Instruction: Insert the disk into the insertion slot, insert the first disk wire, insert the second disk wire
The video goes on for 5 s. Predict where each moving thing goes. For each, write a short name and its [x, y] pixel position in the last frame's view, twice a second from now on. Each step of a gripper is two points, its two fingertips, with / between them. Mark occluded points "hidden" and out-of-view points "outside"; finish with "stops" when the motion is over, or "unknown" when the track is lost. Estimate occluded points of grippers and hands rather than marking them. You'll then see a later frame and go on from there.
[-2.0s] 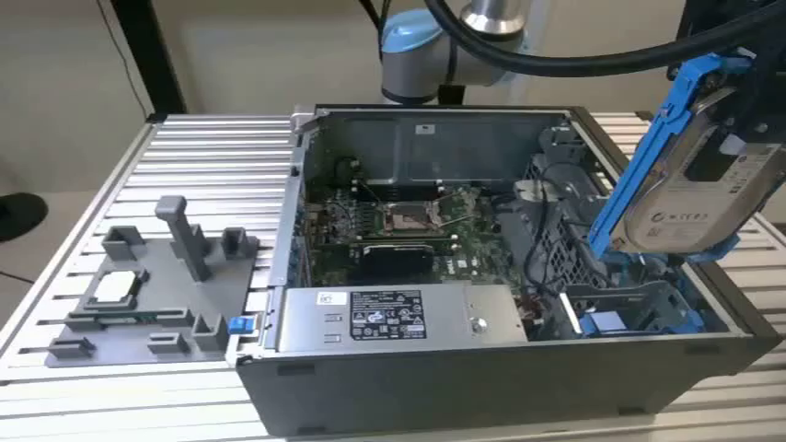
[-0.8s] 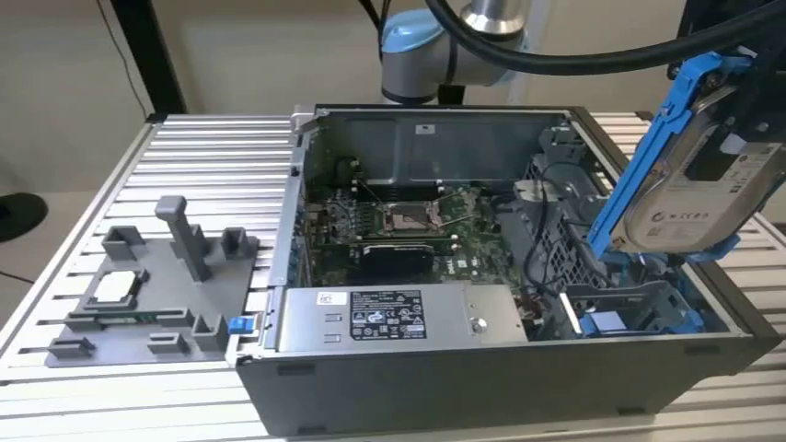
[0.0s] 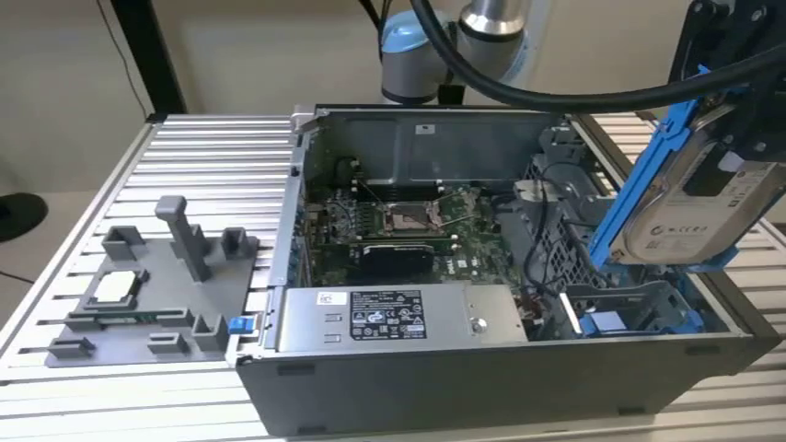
hard disk in blue caddy: [688, 180] [685, 186] [684, 187] [684, 189] [683, 190] [682, 191] [682, 192] [681, 194] [679, 197] [676, 201] [673, 207]
gripper: [689, 176]/[689, 176] [686, 185]/[686, 185] [685, 187]/[685, 187] [685, 188]/[685, 188] [684, 190]/[684, 190] [682, 192]/[682, 192] [682, 193]/[682, 193] [682, 193]/[682, 193] [680, 195]/[680, 195] [676, 201]/[676, 201] [675, 206]/[675, 206]

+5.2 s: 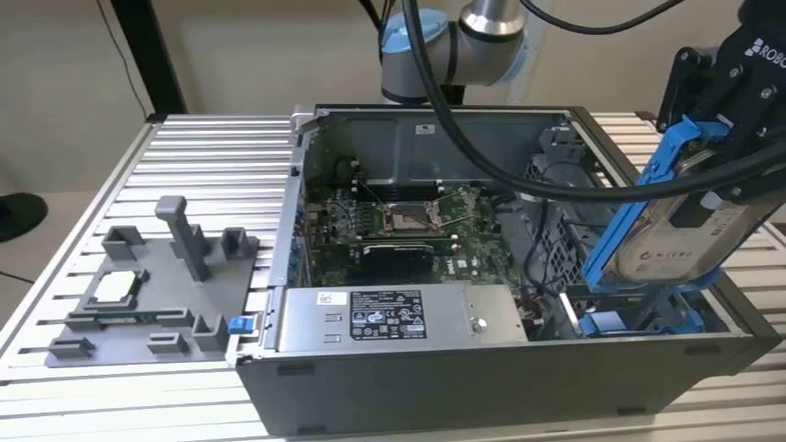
hard disk in blue caddy: [672, 210] [668, 217] [663, 223] [658, 229] [654, 235] [650, 240] [647, 244] [645, 248] [641, 253] [637, 257] [635, 262]
gripper: [676, 208]/[676, 208] [675, 213]/[675, 213] [669, 219]/[669, 219] [664, 225]/[664, 225] [659, 229]/[659, 229] [656, 232]/[656, 232] [653, 236]/[653, 236] [654, 241]/[654, 241] [651, 244]/[651, 244] [648, 249]/[648, 249] [643, 256]/[643, 256]

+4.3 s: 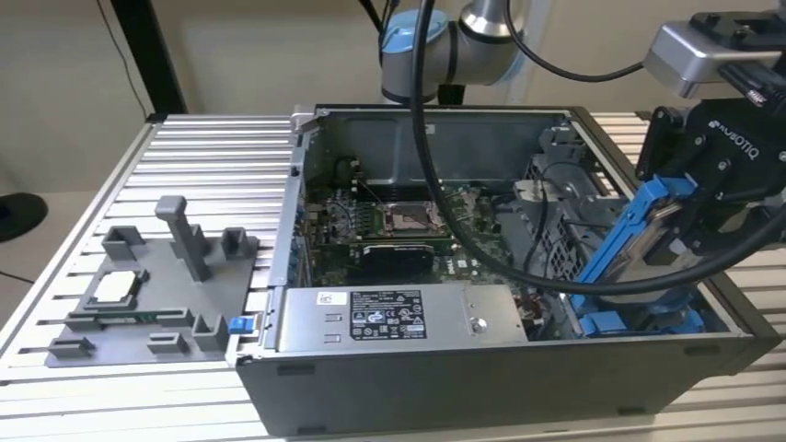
hard disk in blue caddy: [639, 255] [636, 260] [633, 265] [630, 270] [627, 275] [626, 276] [622, 289] [612, 320] [610, 327] stops
gripper: [650, 247]/[650, 247] [645, 253]/[645, 253] [640, 260]/[640, 260] [636, 265]/[636, 265] [634, 268]/[634, 268] [634, 268]/[634, 268] [620, 223]/[669, 302] stops

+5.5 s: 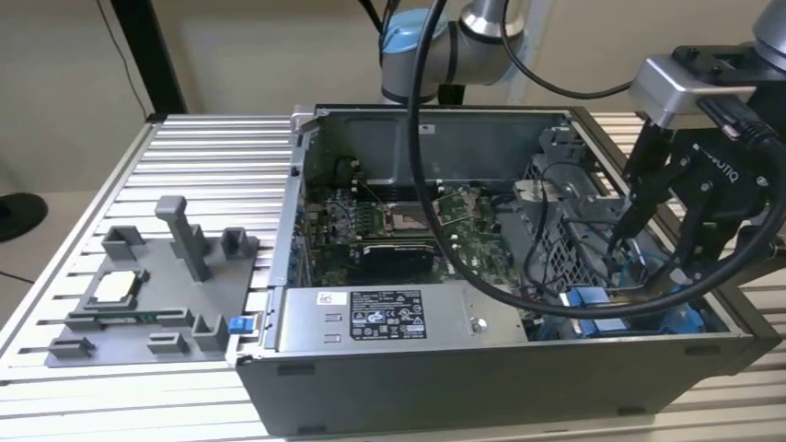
gripper: [624, 214]/[675, 293] [626, 210]/[678, 290] [629, 206]/[681, 286] [631, 202]/[685, 282] [631, 200]/[684, 280] [628, 196]/[680, 273] [621, 191]/[671, 265] [617, 193]/[668, 266] stops

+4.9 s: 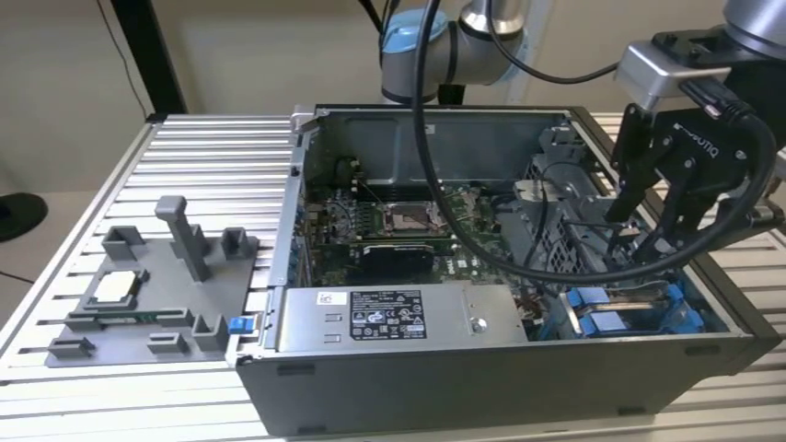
gripper: [612, 195]/[666, 267] [611, 195]/[665, 267] [610, 195]/[665, 266] [609, 195]/[664, 266] [608, 196]/[662, 266] [607, 196]/[661, 267] [607, 195]/[661, 266] [608, 195]/[663, 265] [626, 237]/[626, 237] stops

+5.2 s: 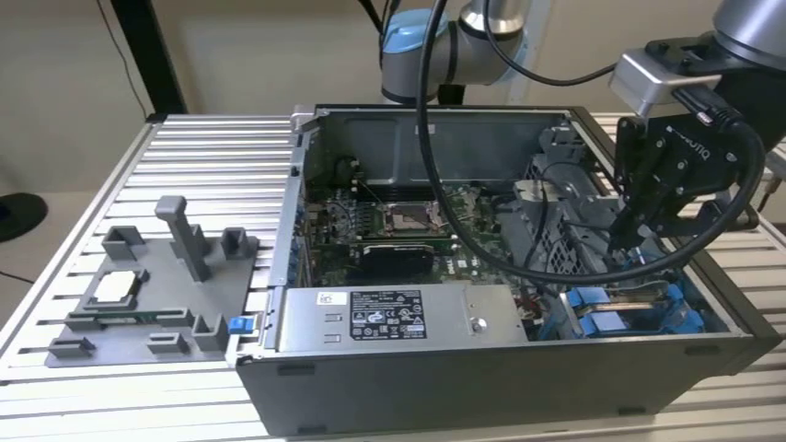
disk wire with black connector: [625, 254] [626, 256] [627, 257] [629, 260] [631, 263] [632, 265] [632, 265] [633, 267] [634, 270] stops
gripper: [625, 237]/[625, 237] [626, 237]/[626, 237] [631, 242]/[631, 242] [638, 249]/[638, 249] [642, 254]/[642, 254] [643, 255]/[643, 255] [643, 255]/[643, 255] [644, 258]/[644, 258] [647, 264]/[647, 264] [649, 268]/[649, 268] [652, 272]/[652, 272]

